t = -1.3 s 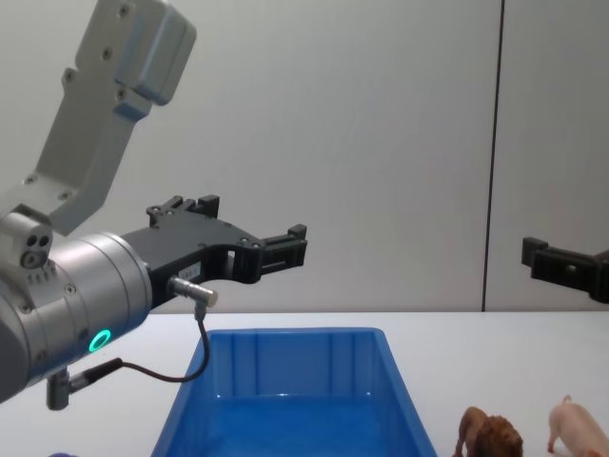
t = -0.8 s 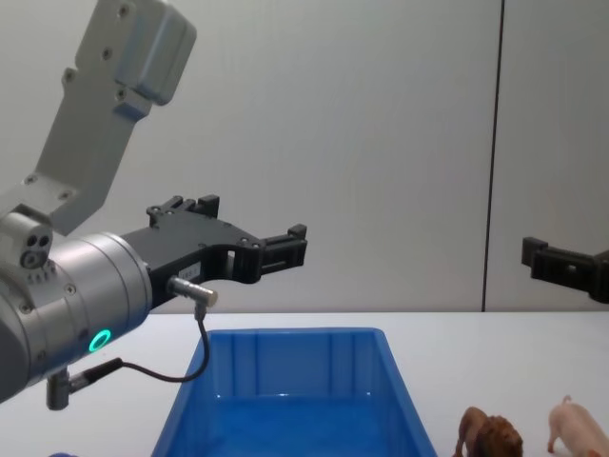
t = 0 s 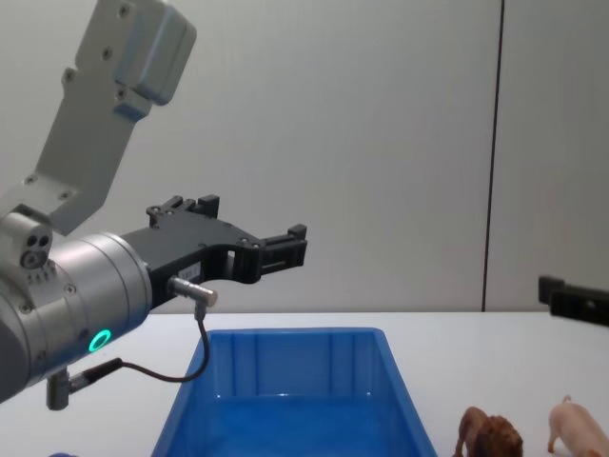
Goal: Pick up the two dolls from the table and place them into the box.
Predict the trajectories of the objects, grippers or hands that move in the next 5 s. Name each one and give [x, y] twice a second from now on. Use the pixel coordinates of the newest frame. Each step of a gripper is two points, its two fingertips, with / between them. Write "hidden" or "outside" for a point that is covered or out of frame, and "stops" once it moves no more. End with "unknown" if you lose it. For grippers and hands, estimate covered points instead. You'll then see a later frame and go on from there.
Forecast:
pink toy pig: [581, 432] [581, 432] [581, 432] [581, 432] [579, 425] [562, 367] [501, 302] [396, 336] [293, 434] [263, 437] [263, 437]
right gripper: [548, 289]/[607, 288] [554, 349]/[607, 341] [559, 409]/[607, 395] [564, 455]/[607, 443] [571, 453]/[607, 444] [556, 395]/[595, 384] [494, 327]/[534, 318] [412, 304]/[451, 293] [360, 317]/[409, 299] [376, 328]/[438, 303] [427, 360]/[491, 333]

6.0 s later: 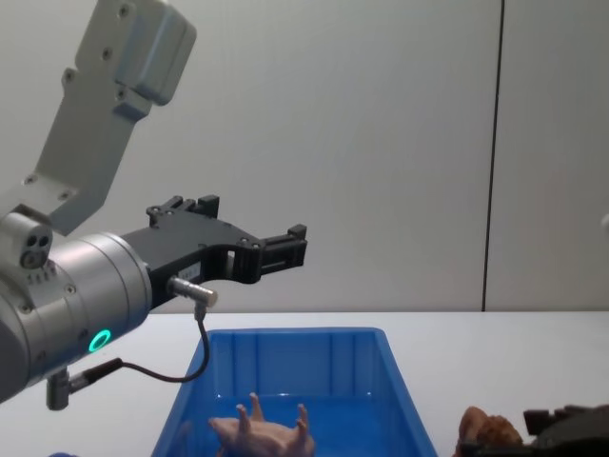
brown toy lion: [490, 440] [488, 405] [485, 370] [447, 306] [367, 354] [330, 411] [328, 418] stops
left gripper: [210, 204]/[299, 234] [210, 204]/[299, 234] [210, 204]/[299, 234] [210, 204]/[299, 234] [210, 204]/[299, 234] [210, 204]/[299, 234] [210, 204]/[299, 234] [184, 219]/[274, 250] [138, 250]/[231, 281] [46, 340]/[148, 366] [6, 414]/[106, 436]
right gripper: [467, 454]/[535, 422] [467, 418]/[524, 394] [466, 383]/[513, 366] [429, 320]/[470, 308] [375, 297]/[424, 282] [382, 309]/[439, 289] [426, 319]/[488, 294] [451, 323]/[514, 297] [467, 326]/[531, 299] stops

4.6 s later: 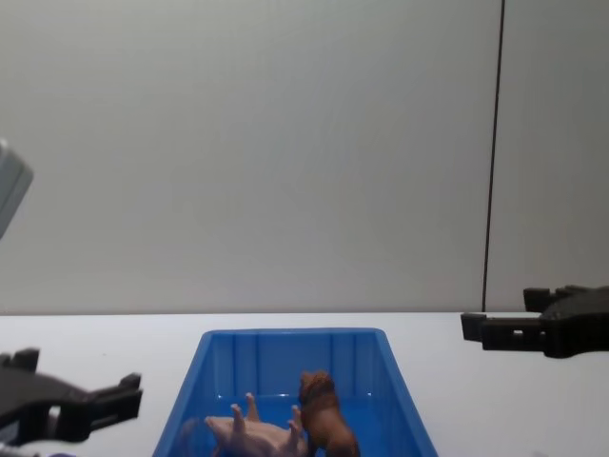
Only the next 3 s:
small round blue toy: [62, 455] [62, 455] [63, 455] [64, 455] [74, 438] [123, 352] [199, 357]
left gripper: [29, 358]/[132, 384] [0, 428]/[99, 449] [15, 439]/[95, 452] [30, 449]/[91, 455] [51, 439]/[98, 440] [99, 348]/[149, 355] [188, 283]/[243, 300]

